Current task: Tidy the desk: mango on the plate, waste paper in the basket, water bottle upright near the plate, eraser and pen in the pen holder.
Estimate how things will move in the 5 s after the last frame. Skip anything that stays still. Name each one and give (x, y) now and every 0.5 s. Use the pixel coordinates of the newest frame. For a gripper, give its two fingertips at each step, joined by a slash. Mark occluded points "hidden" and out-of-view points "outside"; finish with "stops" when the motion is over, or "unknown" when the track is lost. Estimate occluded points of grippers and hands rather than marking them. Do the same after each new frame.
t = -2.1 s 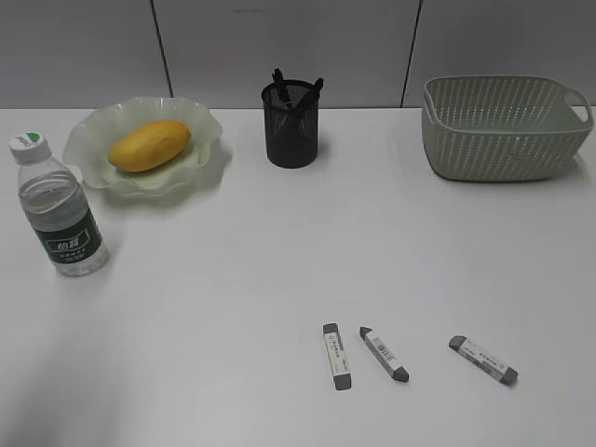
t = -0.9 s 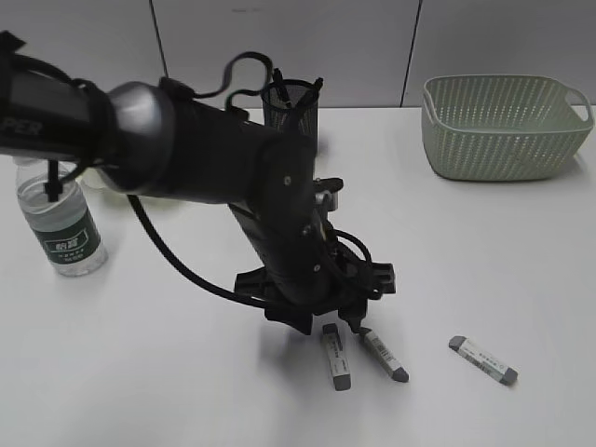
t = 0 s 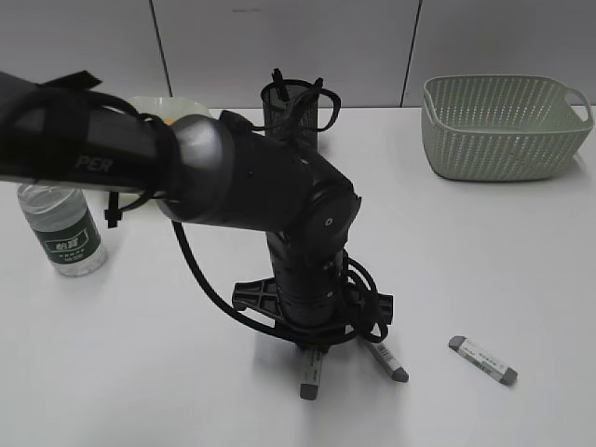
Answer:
grey and white eraser: (313, 367) (306, 247) (221, 65) hidden hidden hidden hidden hidden hidden hidden hidden
robot's left gripper: (307, 346)/(320, 347) (305, 236)/(318, 239) (215, 31)/(225, 32) (258, 15)/(266, 16) (273, 33)/(282, 34) (254, 15)/(286, 14) (95, 2)/(124, 3) outside outside stops
robot's right gripper: outside outside outside outside outside outside outside outside outside outside (477, 331)/(507, 312)

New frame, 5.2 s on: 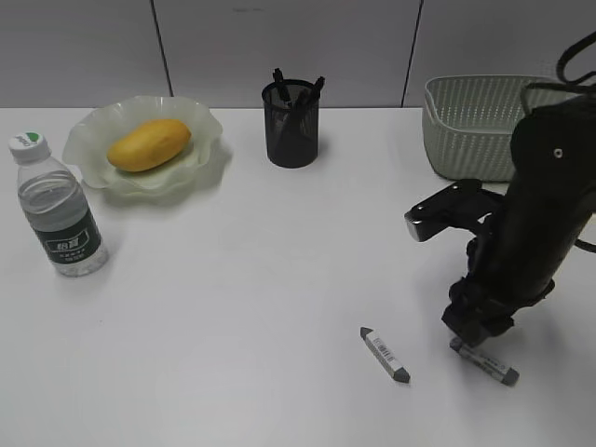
grey and white eraser: (483, 360) (483, 360) (392, 162) (347, 113) (301, 63) hidden hidden hidden hidden hidden hidden
robot's left gripper: outside outside outside outside outside outside outside outside (52, 254)/(81, 258) (300, 260)/(331, 256) (360, 335)/(398, 328)
robot's right gripper: (467, 337)/(495, 316) (457, 353)/(474, 338) (377, 137)/(388, 131) (328, 1)/outside (299, 17)/(311, 19) (306, 49)/(344, 46) (462, 189)/(503, 171) outside stops

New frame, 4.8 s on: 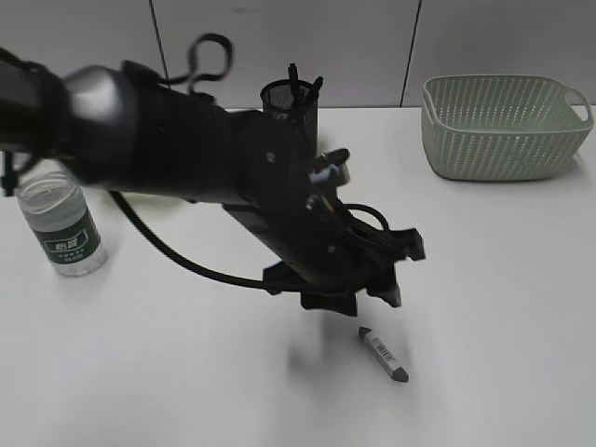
grey and white eraser with barcode: (384, 354) (380, 357) (375, 336) (371, 279) (277, 183) (200, 90) (263, 37) hidden hidden hidden hidden
robot's left gripper: (355, 303)/(393, 295) (366, 338)/(402, 329) (361, 354)/(378, 350) (368, 273)/(376, 273) (235, 115)/(241, 116) (205, 76)/(209, 79) (271, 28)/(276, 30) (283, 37)/(289, 39) (270, 28)/(291, 31) (127, 59)/(147, 66) outside

